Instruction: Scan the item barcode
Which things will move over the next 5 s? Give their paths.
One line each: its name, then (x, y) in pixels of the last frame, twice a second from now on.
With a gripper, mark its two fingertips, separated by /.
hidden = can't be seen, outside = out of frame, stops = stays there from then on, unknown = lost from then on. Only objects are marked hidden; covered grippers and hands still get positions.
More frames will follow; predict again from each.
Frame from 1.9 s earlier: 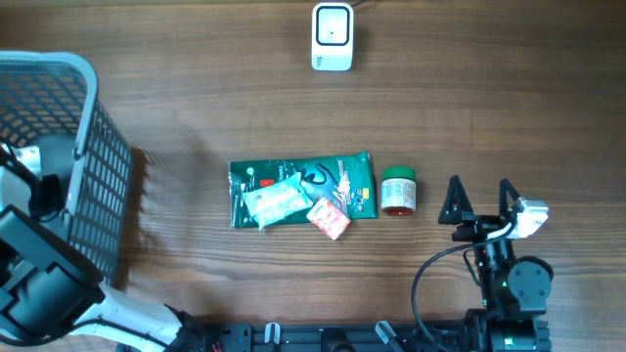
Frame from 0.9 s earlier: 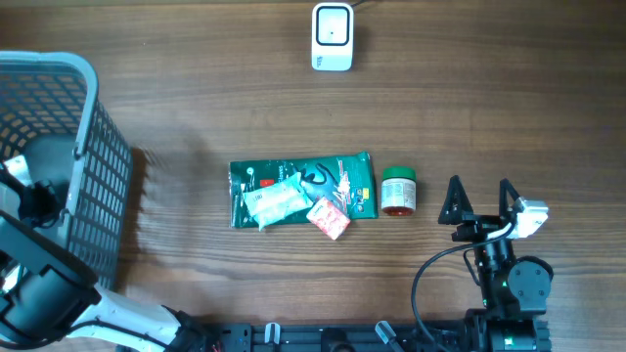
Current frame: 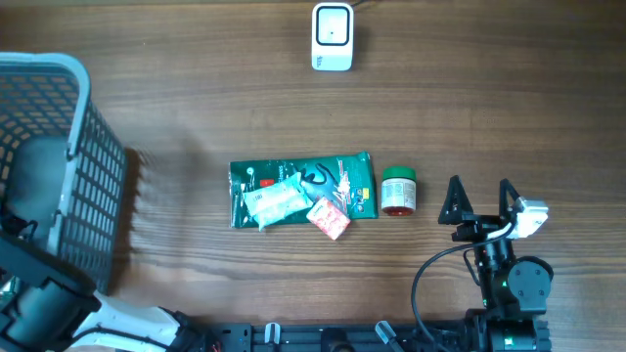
grey plastic basket: (44, 190) (42, 190) (48, 192) (53, 194) stops
robot's left gripper: outside (7, 273)/(36, 228) outside/(34, 167) outside/(62, 219) outside/(34, 252) outside/(34, 252) (20, 258)/(33, 257) (39, 226)/(56, 226) (47, 224)/(60, 225) (47, 184)/(55, 185) (26, 101)/(34, 104)

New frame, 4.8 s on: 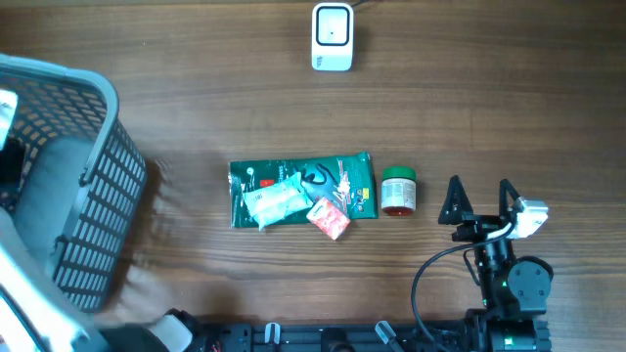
small jar with green lid: (398, 191) (398, 191) (398, 191) (398, 191) (398, 191) (398, 191) (398, 191) (398, 191) (399, 187) (402, 168) (403, 151)
slim green and white pack: hidden (206, 76) (352, 150) (356, 179) stops
robot's left gripper: outside/(6, 142) (195, 80)/(201, 87) (354, 148)/(354, 154) (337, 146)/(339, 191) outside (6, 44)/(130, 70) outside/(91, 142) outside/(107, 213) outside/(115, 265) stops
robot's right gripper: (455, 178)/(501, 180) (455, 178)/(501, 180) (455, 178)/(501, 180) (455, 178)/(501, 180) (456, 177)/(499, 181) (423, 193)/(435, 193) (389, 145)/(433, 158) (382, 148)/(429, 163) (387, 157)/(435, 167) (387, 179)/(417, 182) (398, 122)/(430, 125)

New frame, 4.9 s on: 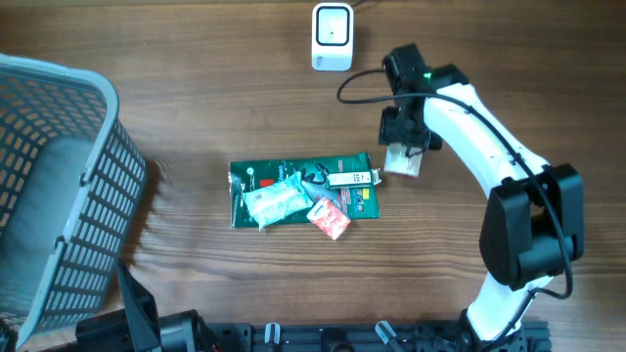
small jar with green lid: (404, 154) (397, 141) (391, 129) (382, 117) (380, 119) (378, 121) (389, 127) (405, 131) (405, 131) (405, 131) hidden
robot's left gripper: outside/(113, 262) outside/(115, 258) (10, 259)/(125, 236) (9, 259)/(125, 236) (9, 259)/(125, 236) (13, 256)/(126, 234) (15, 253)/(128, 232) stops
robot's right gripper: (391, 137)/(423, 140) (413, 66)/(441, 80) (373, 97)/(403, 105) (354, 99)/(397, 110) (361, 115)/(409, 118) (353, 130)/(388, 109) (384, 112)/(413, 122) (394, 113)/(438, 130) (390, 108)/(433, 122) (390, 133)/(418, 141) (385, 120)/(414, 125)

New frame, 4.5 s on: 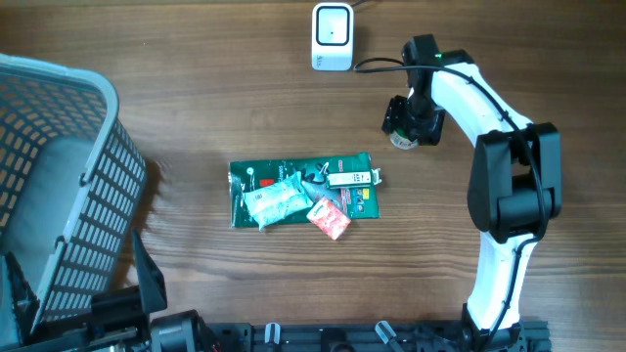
small jar with green lid: (405, 131) hidden hidden hidden hidden hidden hidden hidden hidden (615, 134) (615, 134)
robot's left gripper: (17, 251)/(129, 231) (18, 250)/(129, 230) (19, 250)/(130, 230) (19, 249)/(130, 229) (26, 239)/(133, 221) (23, 242)/(131, 223) (41, 229)/(142, 217) (105, 190)/(177, 189) (128, 190)/(188, 187) (140, 200)/(196, 197) (145, 207)/(200, 202)
robot's right gripper: (390, 133)/(418, 141) (385, 120)/(414, 125) (347, 85)/(376, 84) (319, 4)/outside (334, 15)/(363, 10) (521, 60)/(551, 72) (600, 127)/outside (579, 46)/(616, 87) (382, 102)/(428, 132) (347, 157)/(371, 191) (347, 167)/(363, 191)

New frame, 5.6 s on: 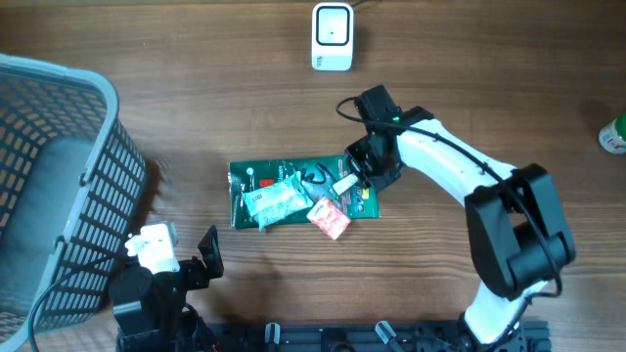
slim green and white pack: (353, 179) (365, 190) (342, 149) (336, 89) (337, 26) (340, 11) (382, 27) (519, 78) (583, 122) stops
robot's right gripper: (352, 174)/(357, 180) (367, 184)/(371, 192) (359, 225)/(361, 233) (341, 78)/(344, 86) (339, 25)/(342, 29) (335, 8)/(338, 12) outside (528, 60)/(536, 65) (607, 118)/(617, 124) (486, 61)/(522, 87) (323, 188)/(361, 185)

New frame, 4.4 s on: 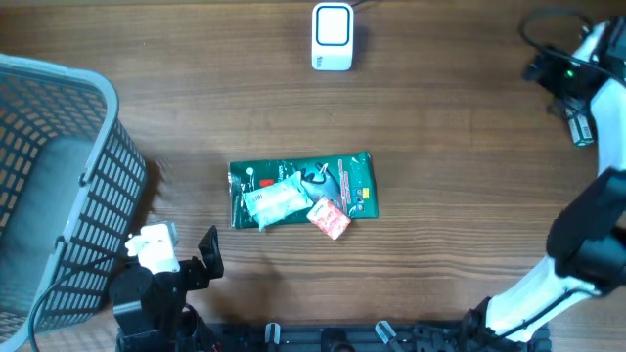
small pink packet: (329, 218) (330, 218) (331, 218) (333, 193) (335, 88) hidden hidden (540, 113) (552, 129) (564, 145) (576, 160)
robot's right gripper: (525, 67)/(563, 93) (336, 165)/(376, 169) (325, 209)/(338, 204) (329, 212)/(330, 212) (343, 76)/(344, 75) (342, 8)/(343, 7) (359, 39)/(360, 38) (545, 97)/(547, 97) (530, 86)/(567, 114) (291, 171)/(328, 177) (275, 194)/(317, 194)

